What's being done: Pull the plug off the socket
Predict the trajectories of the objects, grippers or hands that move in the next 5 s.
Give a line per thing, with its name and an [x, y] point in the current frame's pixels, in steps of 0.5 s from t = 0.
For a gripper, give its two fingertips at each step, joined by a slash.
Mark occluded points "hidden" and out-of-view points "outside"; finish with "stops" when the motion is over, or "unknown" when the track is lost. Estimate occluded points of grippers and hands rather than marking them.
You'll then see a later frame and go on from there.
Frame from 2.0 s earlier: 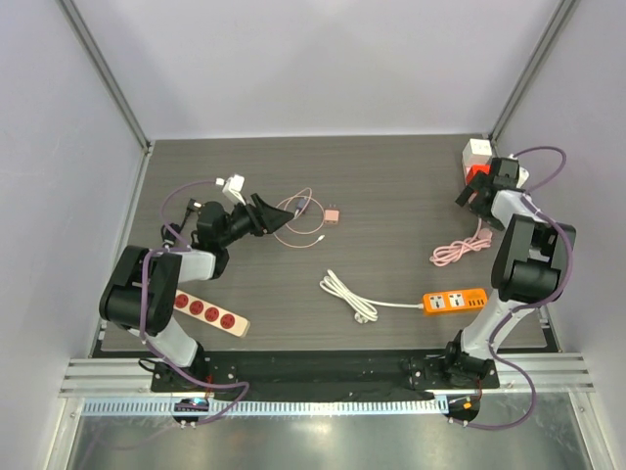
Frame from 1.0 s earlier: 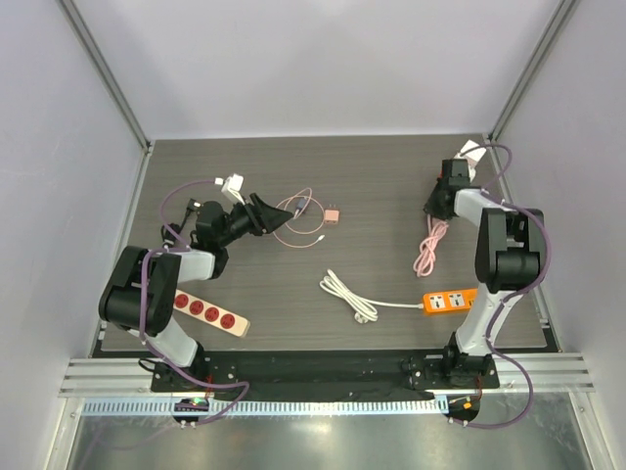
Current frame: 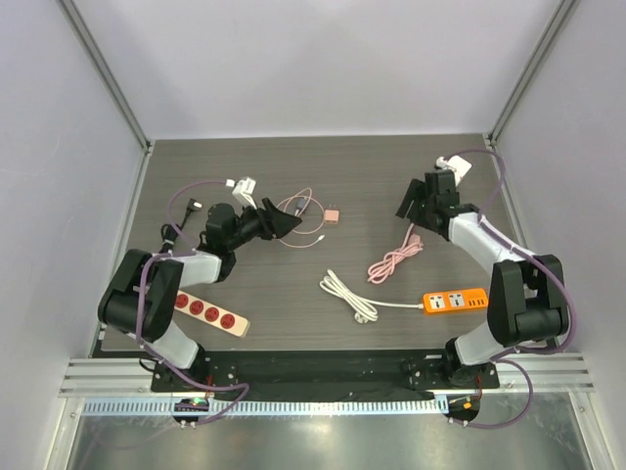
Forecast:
pink power strip: [437, 195] [437, 195] [437, 195] [437, 195] [436, 195] [427, 201] [424, 202] [424, 203] [424, 202] [424, 202] [418, 206]
red cube plug: hidden [436, 190] [436, 190] [436, 190] [436, 190] [425, 196] [423, 198] [424, 199] [423, 197] [422, 196] [417, 198]
white cube plug: [456, 170] [456, 170] [456, 170] [456, 170] [456, 170] [448, 178] [445, 180] [445, 181] [444, 180] [442, 178] [437, 181]
robot's left gripper: [289, 218]/[301, 219] [332, 211]/[348, 217] [392, 199]/[409, 206] [409, 229]/[421, 235] [412, 227]/[414, 228] [394, 232]/[394, 233] [379, 218]/[404, 231] [400, 193]/[425, 209] [407, 198]/[429, 211] [413, 193]/[430, 202] [407, 199]/[422, 208]
robot's right gripper: [401, 212]/[422, 221] [446, 179]/[458, 197] [464, 182]/[473, 201] [474, 189]/[482, 207] [468, 188]/[475, 206] [463, 191]/[470, 209] [454, 188]/[461, 207] [446, 185]/[454, 204] [445, 184]/[452, 202] [444, 185]/[451, 203] [435, 187]/[441, 202]

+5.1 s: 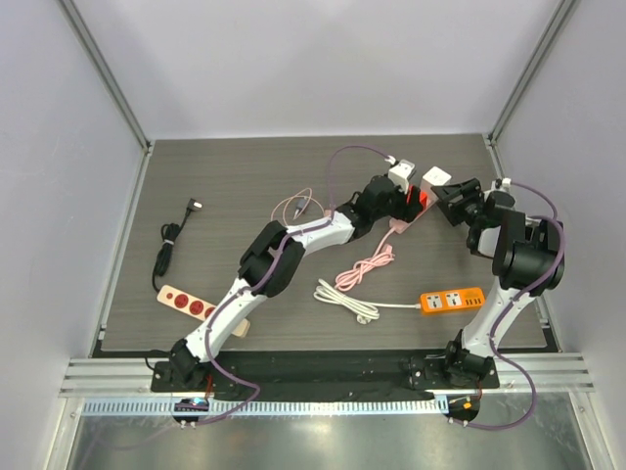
red cube plug: [415, 199] [410, 198] [410, 198] [410, 199] [410, 200] [408, 199] [408, 200] [406, 200] [406, 200] [401, 198] [401, 190]
white cube plug: [435, 182] [430, 179] [430, 179] [430, 179] [429, 180] [426, 179] stops
robot's left gripper: [407, 199]/[422, 208] [402, 196]/[417, 203] [402, 197]/[418, 204] [403, 198]/[419, 205] [403, 199]/[418, 205] [398, 197]/[413, 199] [400, 199]/[416, 206] [396, 198]/[411, 202] [397, 200]/[413, 208] [393, 199]/[406, 200] [396, 187]/[412, 194]
robot's right gripper: [433, 188]/[439, 203] [427, 197]/[435, 213] [425, 200]/[429, 211] [421, 195]/[424, 207] [420, 199]/[422, 206] stops

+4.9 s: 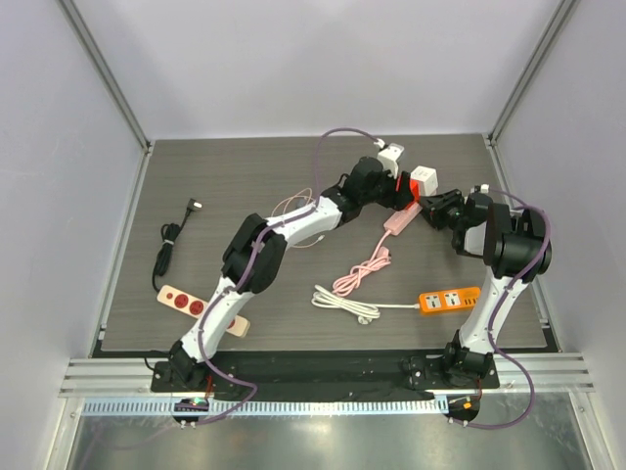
pink power strip: [407, 209] [407, 209] [406, 209] [406, 209] [406, 209] [402, 208] [395, 208] stops
red cube plug: [405, 192] [375, 181] [338, 184] [330, 188] [336, 182] stops
white cube plug: [423, 181] [422, 181] [420, 179] [420, 179] [420, 179] [414, 179] [406, 178] stops
robot's left gripper: [396, 190]/[412, 197] [362, 177]/[380, 183] [325, 175]/[343, 181] [323, 188]/[340, 195] [318, 188]/[345, 196] [342, 170]/[370, 176] [365, 167]/[390, 168] [378, 168]/[403, 169] [388, 173]/[413, 176] [389, 178]/[407, 179] [389, 179]/[404, 179]
robot's right gripper: [418, 200]/[420, 207] [418, 200]/[420, 207] [416, 199]/[418, 206] [415, 199]/[417, 205] [415, 199]/[417, 205] [413, 198]/[415, 205] [402, 198]/[405, 204] [398, 198]/[401, 204] stops

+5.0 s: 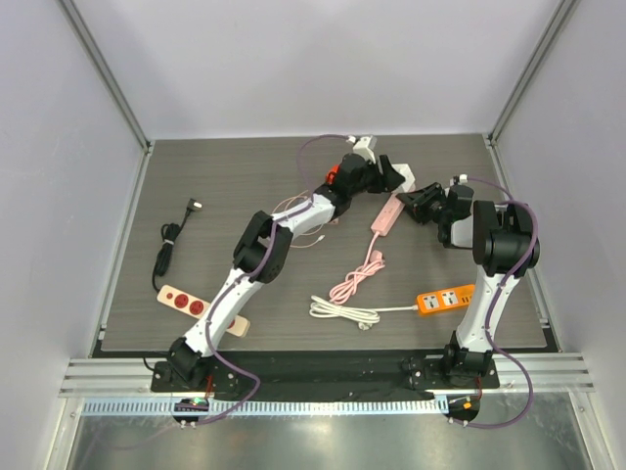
pink power strip: [391, 209] [387, 210] [385, 210] [383, 212] [400, 209] [431, 202] stops
white cube plug: [401, 178] [395, 179] [393, 179] [386, 180] [380, 166] [341, 167] [275, 161] [277, 193] stops
robot's left gripper: [389, 179]/[403, 179] [383, 180]/[399, 180] [379, 179]/[395, 180] [373, 181]/[388, 179] [376, 153]/[392, 153] [325, 169]/[343, 171] [262, 160]/[282, 159] [270, 193]/[288, 193] [268, 194]/[292, 193] [245, 173]/[277, 169] [251, 172]/[282, 168]
robot's right gripper: [397, 198]/[400, 204] [393, 199]/[396, 205] [392, 198]/[395, 205] [389, 200]/[392, 206] [397, 199]/[400, 206] [438, 192]/[440, 199] [432, 186]/[443, 204] [425, 191]/[438, 208] [424, 190]/[438, 208] [422, 190]/[439, 209] [437, 187]/[459, 207]

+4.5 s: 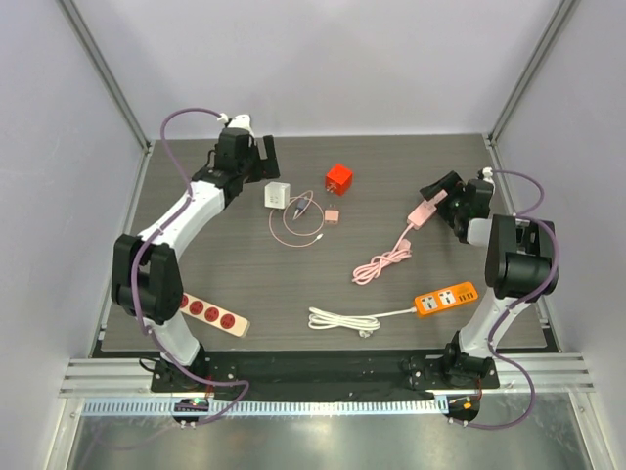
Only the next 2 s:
robot's left gripper: [245, 171]/[277, 167] [252, 173]/[283, 168] [272, 192]/[300, 187] [260, 269]/[277, 262] [263, 279]/[269, 275]
robot's right gripper: [423, 191]/[440, 210] [434, 187]/[457, 206] [386, 179]/[412, 191] [389, 248]/[408, 259] [391, 263]/[404, 274]

